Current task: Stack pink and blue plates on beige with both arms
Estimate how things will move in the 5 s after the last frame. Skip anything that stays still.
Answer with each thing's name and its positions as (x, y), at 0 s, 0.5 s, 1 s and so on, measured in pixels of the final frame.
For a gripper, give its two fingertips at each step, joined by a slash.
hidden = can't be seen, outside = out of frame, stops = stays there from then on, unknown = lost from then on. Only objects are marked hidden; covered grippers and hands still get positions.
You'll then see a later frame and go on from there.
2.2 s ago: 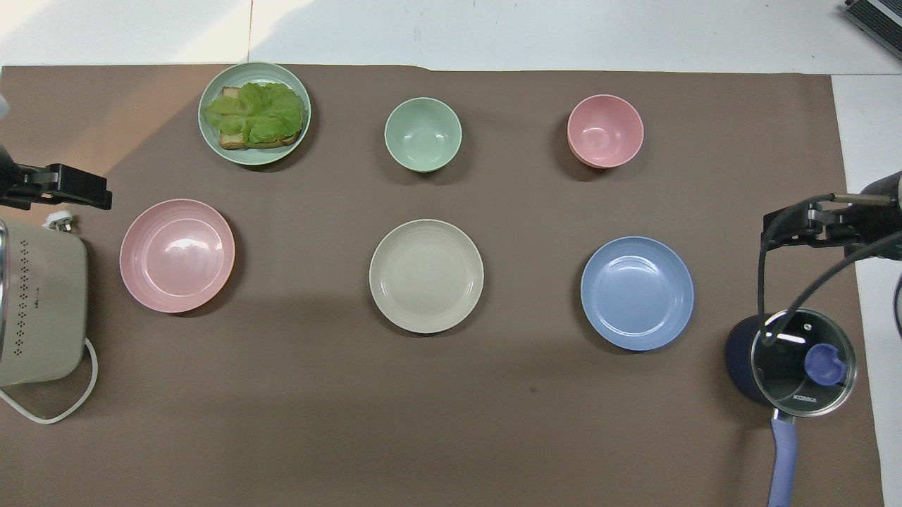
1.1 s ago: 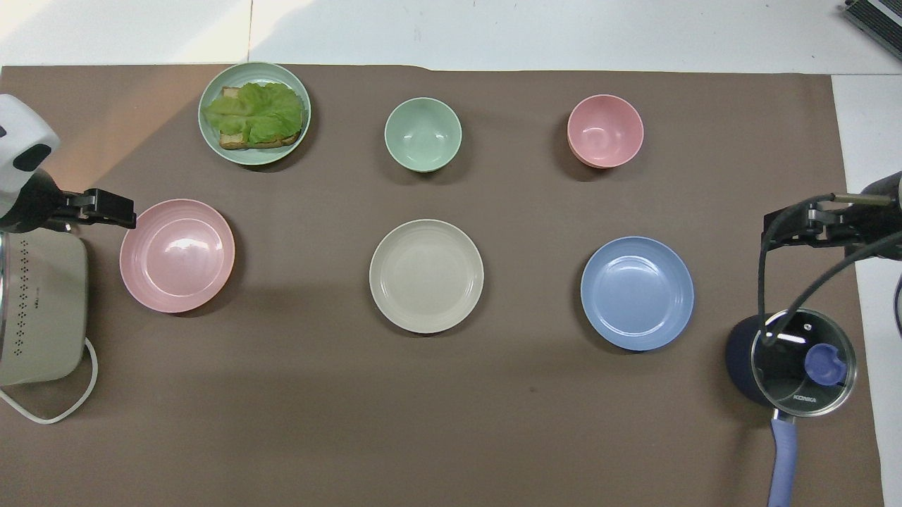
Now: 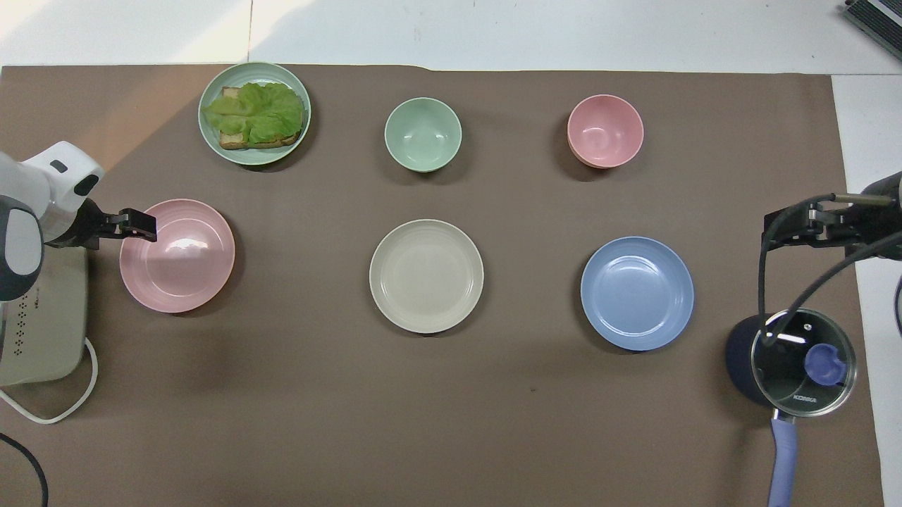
pink plate: (178, 255) (178, 255) (186, 255) (193, 257) (213, 253) (284, 246) (386, 251) (417, 267) (426, 275) stops
robot's left gripper: (150, 234)/(96, 242) (155, 259)/(104, 269) (154, 269)/(124, 274) (140, 270)/(136, 271) (144, 265)/(141, 266) (221, 254)/(218, 255) (335, 272)/(332, 273) (365, 284)/(363, 285) (361, 259)/(321, 277) (250, 209)/(195, 224) (173, 190)/(107, 191)

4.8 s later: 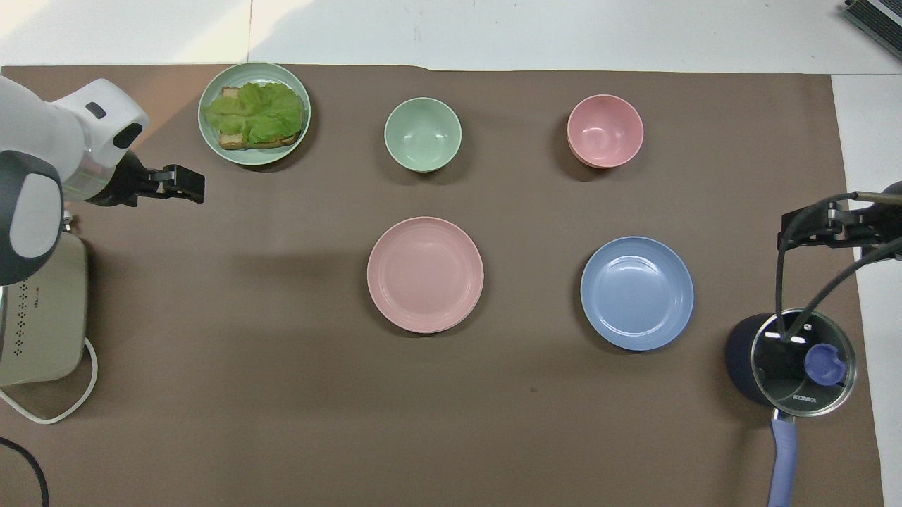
blue plate: (637, 293) (637, 293) (637, 293) (637, 293) (637, 293) (637, 293) (637, 293) (637, 293) (637, 292) (635, 283) (607, 267)
robot's left gripper: (197, 194)/(136, 198) (157, 185)/(87, 184) (130, 187)/(51, 185) (102, 186)/(21, 188) (98, 186)/(17, 188) (95, 187)/(14, 189) (89, 187)/(8, 189) (92, 187)/(11, 189) (83, 186)/(1, 190) stops
robot's right gripper: (864, 253)/(785, 242) (864, 253)/(785, 242) (855, 253)/(775, 242) (863, 242)/(785, 230) (831, 249)/(761, 241) (776, 269)/(718, 263) (745, 283)/(698, 276) (713, 291)/(676, 284) (705, 297)/(675, 290) (690, 291)/(688, 291) (675, 269)/(673, 269)

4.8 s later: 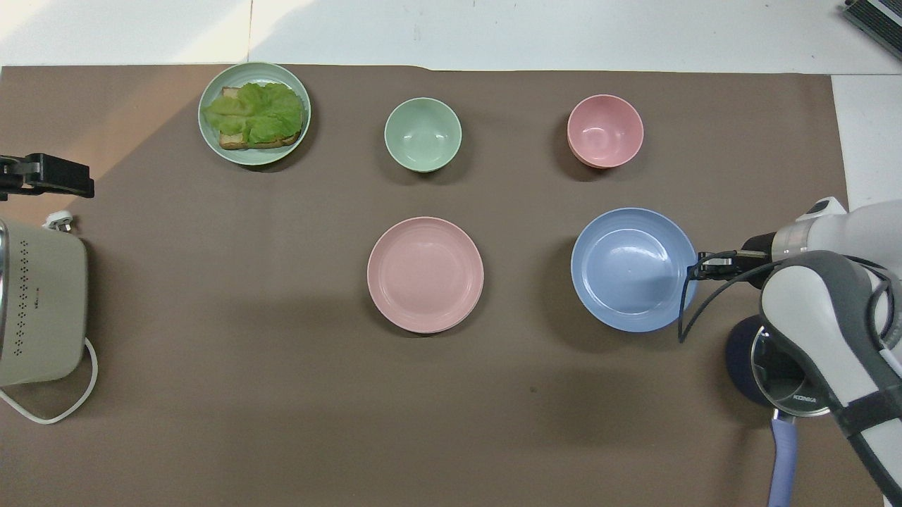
blue plate: (634, 269) (546, 262) (471, 265) (443, 264) (426, 271) stops
robot's right gripper: (693, 274)/(691, 274) (607, 266)/(605, 266) (529, 272)/(527, 272) (500, 273)/(498, 273) (479, 282)/(477, 282) (490, 287)/(471, 283) (522, 285)/(474, 274) (675, 253)/(617, 239) (822, 232)/(748, 217) (847, 229)/(767, 214) (843, 229)/(762, 217)

